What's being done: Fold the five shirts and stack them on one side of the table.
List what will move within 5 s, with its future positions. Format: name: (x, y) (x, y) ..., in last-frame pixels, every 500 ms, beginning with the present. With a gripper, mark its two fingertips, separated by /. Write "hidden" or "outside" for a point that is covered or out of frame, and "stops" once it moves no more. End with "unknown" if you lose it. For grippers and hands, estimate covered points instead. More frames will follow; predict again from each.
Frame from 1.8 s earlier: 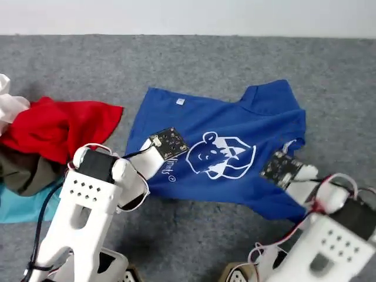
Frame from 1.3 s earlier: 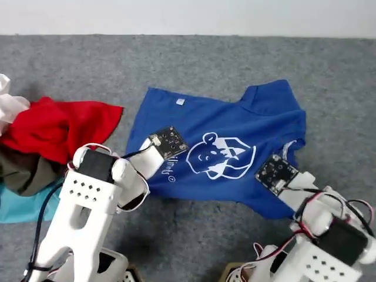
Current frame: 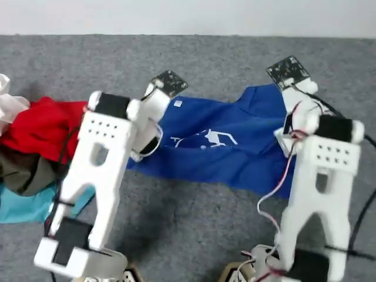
blue T-shirt: (220, 139) (221, 131) (220, 128) (219, 128) (218, 128) (218, 128) (217, 128) (217, 127) stops
left gripper: (133, 150)/(137, 153) (141, 122)/(145, 125) (134, 109)/(143, 111) (118, 107)/(136, 108) (112, 113)/(133, 115) (113, 124)/(133, 127) (115, 135)/(133, 140) (115, 135)/(133, 140) (115, 143)/(132, 148) (116, 150)/(132, 155) (118, 154)/(132, 160)
right gripper: (286, 150)/(290, 148) (284, 120)/(289, 119) (283, 110)/(288, 109) (282, 113)/(287, 112) (283, 121)/(287, 119) (283, 132)/(289, 130) (284, 142)/(290, 141) (285, 137)/(290, 136) (292, 135)/(298, 133) (299, 129)/(307, 128) (303, 130)/(312, 129)

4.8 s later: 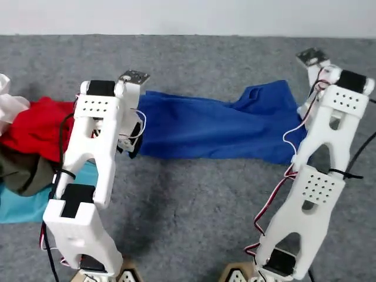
blue T-shirt: (219, 125) (220, 126) (221, 127) (223, 129) (238, 137) (248, 143) (251, 144) (251, 144) (252, 144) (253, 145) (239, 152)
left gripper: (118, 153)/(132, 159) (119, 155)/(132, 161) (119, 158)/(132, 164) (119, 159)/(132, 164) (119, 159)/(132, 165) (119, 162)/(131, 168) (120, 166)/(131, 172) (143, 156)/(166, 159) (153, 150)/(167, 152) (163, 145)/(168, 146) (149, 162)/(154, 164)
right gripper: (304, 125)/(314, 123) (300, 138)/(309, 136) (297, 151)/(305, 149) (297, 158)/(304, 157) (317, 167)/(322, 166) (333, 163)/(340, 162) (341, 148)/(351, 147) (310, 130)/(322, 129) (309, 135)/(320, 133) (307, 139)/(319, 137) (303, 138)/(314, 136)

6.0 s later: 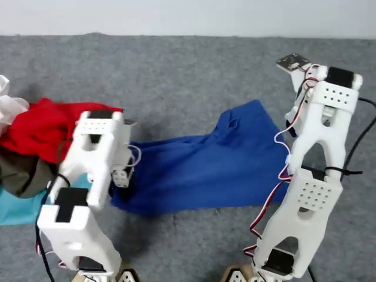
blue T-shirt: (210, 167) (209, 168) (208, 168) (208, 167) (209, 168) (209, 169) (209, 169) (206, 172) (203, 176) stops
left gripper: (120, 198)/(126, 200) (109, 190)/(125, 191) (100, 177)/(122, 179) (97, 170)/(121, 172) stops
right gripper: (293, 136)/(305, 133) (275, 132)/(287, 128) (260, 131)/(272, 126) (256, 130)/(264, 126) (257, 130)/(263, 127) (263, 132)/(268, 130) (266, 137)/(271, 135) (257, 156)/(261, 153) (248, 175)/(252, 171) (247, 184)/(252, 177) (248, 181)/(256, 168)

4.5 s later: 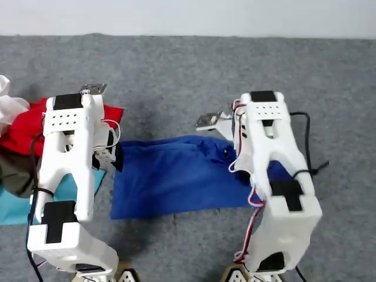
blue T-shirt: (203, 176) (203, 176) (203, 176) (203, 176) (197, 172) (200, 166) (223, 169) (233, 168) (235, 171) stops
left gripper: (97, 170)/(121, 172) (97, 170)/(121, 172) (106, 180)/(132, 180) (123, 184)/(139, 184) (127, 170)/(132, 171) (140, 156)/(144, 158) (196, 161)/(200, 164) (248, 180)/(251, 184) (244, 166)/(255, 177) (214, 158)/(229, 169) (181, 153)/(198, 162)
right gripper: (247, 184)/(252, 177) (248, 181)/(256, 168) (264, 168)/(274, 156) (284, 167)/(295, 157) (307, 180)/(317, 171) (323, 196)/(333, 187) (325, 196)/(335, 188) (325, 196)/(335, 188) (324, 197)/(334, 188) (305, 194)/(315, 186) (282, 189)/(292, 184)

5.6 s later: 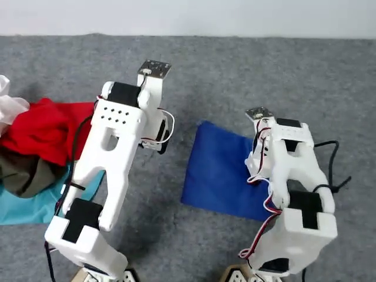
blue T-shirt: (233, 172) (239, 170) (287, 162) (350, 175) (373, 191) stops
left gripper: (142, 148)/(161, 154) (142, 148)/(161, 155) (142, 149)/(161, 155) (141, 154)/(160, 160) (140, 158)/(155, 163) (138, 157)/(152, 162) (80, 145)/(96, 146) (35, 135)/(52, 133) (36, 126)/(53, 122) (34, 118)/(52, 114) (49, 134)/(71, 128)
right gripper: (254, 184)/(264, 180) (261, 177)/(267, 174) (312, 174)/(316, 174) (363, 196)/(365, 198) outside outside (271, 123)/(284, 119) (262, 124)/(276, 119) (259, 132)/(272, 128) (260, 135)/(274, 130) (260, 142)/(274, 137)

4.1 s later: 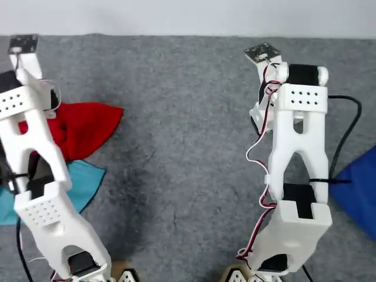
red shirt: (61, 128) (61, 128) (65, 130) (99, 138) (133, 147) (167, 155) (168, 155) (169, 156) (170, 157) (214, 159) (216, 157)
left gripper: (38, 124)/(55, 120) (33, 116)/(51, 113) (53, 139)/(76, 132) (92, 143)/(110, 139) (132, 148)/(144, 146) (172, 152)/(177, 153) (100, 173)/(110, 169) (29, 194)/(42, 184) (28, 199)/(41, 190) stops
right gripper: (259, 135)/(273, 130) (260, 135)/(274, 130) (260, 144)/(274, 139) (260, 147)/(274, 142) (260, 150)/(273, 145) (260, 153)/(273, 147) (209, 169)/(220, 159) (157, 185)/(167, 170) (174, 182)/(179, 178) (258, 160)/(263, 157) (246, 151)/(255, 143)

